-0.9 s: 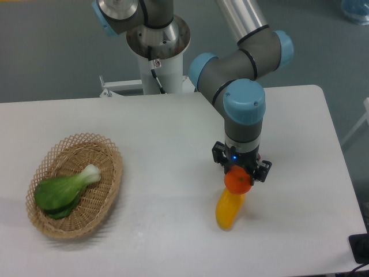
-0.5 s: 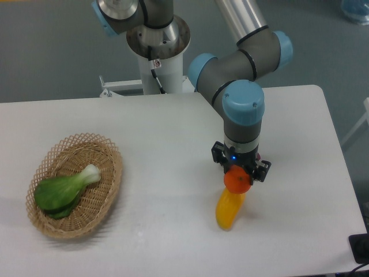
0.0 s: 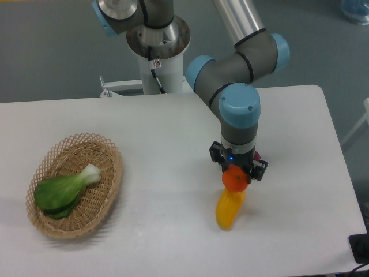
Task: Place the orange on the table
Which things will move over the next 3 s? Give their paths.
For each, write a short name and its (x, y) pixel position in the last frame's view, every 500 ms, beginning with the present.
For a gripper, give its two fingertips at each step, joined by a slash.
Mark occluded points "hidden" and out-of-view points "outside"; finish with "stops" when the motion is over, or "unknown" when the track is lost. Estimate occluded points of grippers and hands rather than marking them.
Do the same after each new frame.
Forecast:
orange: (235, 178) (220, 177) (204, 175) (196, 174) stops
gripper: (250, 180)/(227, 170) (243, 177)/(220, 168) (220, 179)/(198, 167) (206, 178)/(181, 162) (234, 176)/(204, 163) (269, 177)/(236, 167) (276, 178)/(244, 163)

